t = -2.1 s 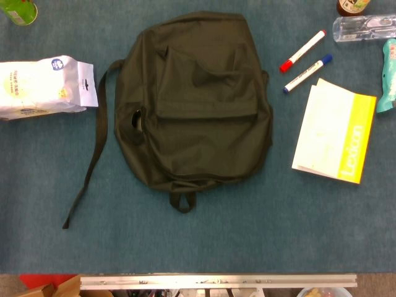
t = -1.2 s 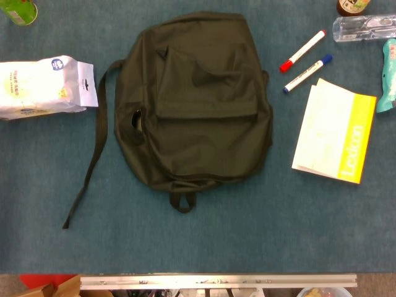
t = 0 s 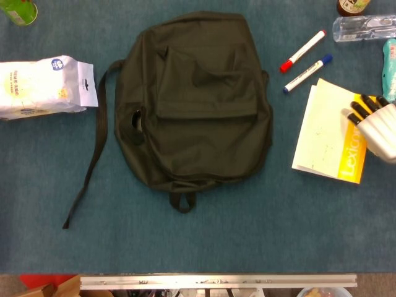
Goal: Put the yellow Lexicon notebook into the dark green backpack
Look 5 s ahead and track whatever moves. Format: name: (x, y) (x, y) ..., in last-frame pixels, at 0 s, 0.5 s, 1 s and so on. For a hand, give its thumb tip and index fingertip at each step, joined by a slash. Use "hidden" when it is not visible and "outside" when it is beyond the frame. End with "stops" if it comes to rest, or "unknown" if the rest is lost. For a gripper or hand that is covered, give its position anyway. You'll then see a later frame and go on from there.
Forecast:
yellow and white Lexicon notebook: (335, 131) (332, 132) (332, 132) (319, 134) (319, 134) (319, 134) (317, 134) (307, 134) (301, 133) (304, 127) (322, 97)
right robot hand: (368, 144)/(343, 111) (360, 153)/(333, 121) (363, 160)/(335, 127) (332, 163)/(304, 138) (360, 149)/(332, 118) (365, 134)/(341, 106) (353, 125)/(333, 104) (342, 117)/(326, 103) (338, 113)/(325, 102) (343, 109)/(333, 98) (368, 97)/(363, 83)

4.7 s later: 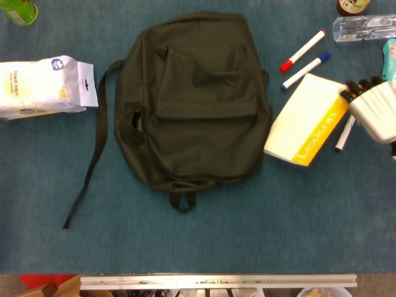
yellow and white Lexicon notebook: (308, 119) (331, 82) (352, 74) (370, 70) (373, 75) (375, 75) (379, 75) (380, 79) (365, 105) (328, 155) (274, 185)
left robot hand: outside (25, 173)/(37, 116) (78, 180)/(104, 137) (125, 184)/(161, 154) (143, 174)/(179, 148) (153, 169)/(185, 144) (168, 167)/(193, 147) (174, 163)/(183, 155) (178, 152)/(182, 143) (178, 131)/(177, 120) (181, 122)/(179, 109)
right robot hand: (348, 106)/(340, 93) (381, 90)/(378, 76) outside outside outside outside outside outside outside (370, 163)/(364, 152) (331, 169)/(325, 159)

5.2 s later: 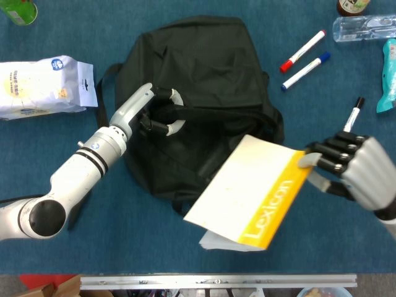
yellow and white Lexicon notebook: (249, 192) (208, 183) (197, 162) (214, 150) (211, 154) (213, 148) (216, 135) (206, 137) (205, 128) (201, 129) (207, 129)
dark green backpack: (195, 107) (195, 107) (194, 106) (193, 108) (192, 111) (191, 114) stops
left robot hand: (184, 121)/(182, 106) (179, 114)/(176, 99) (171, 112)/(168, 98) (166, 117)/(163, 103) (166, 119)/(163, 105) (166, 123)/(164, 108) (168, 124)/(167, 110) (168, 126)/(168, 111) (167, 128)/(166, 114) (166, 132)/(166, 119) (165, 130)/(165, 118)
right robot hand: (306, 173)/(299, 163) (256, 163)/(250, 154) (236, 148)/(229, 140) (242, 144)/(237, 137) (237, 152)/(231, 144) (236, 143)/(230, 135) (237, 136)/(233, 128) (226, 140)/(221, 133) (226, 132)/(220, 124) (223, 133)/(218, 126) (226, 131)/(221, 122)

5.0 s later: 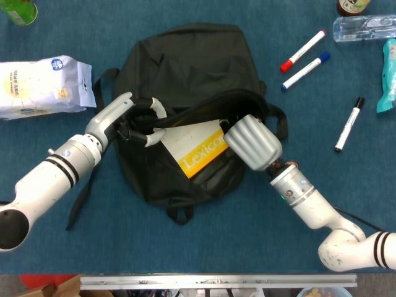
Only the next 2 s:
left robot hand: (165, 130)/(165, 118) (161, 129)/(162, 116) (159, 145)/(171, 129) (135, 151)/(151, 124) (91, 132)/(106, 101)
right robot hand: (226, 131)/(221, 122) (229, 137)/(221, 129) (272, 161)/(262, 153) (337, 160)/(324, 136) outside

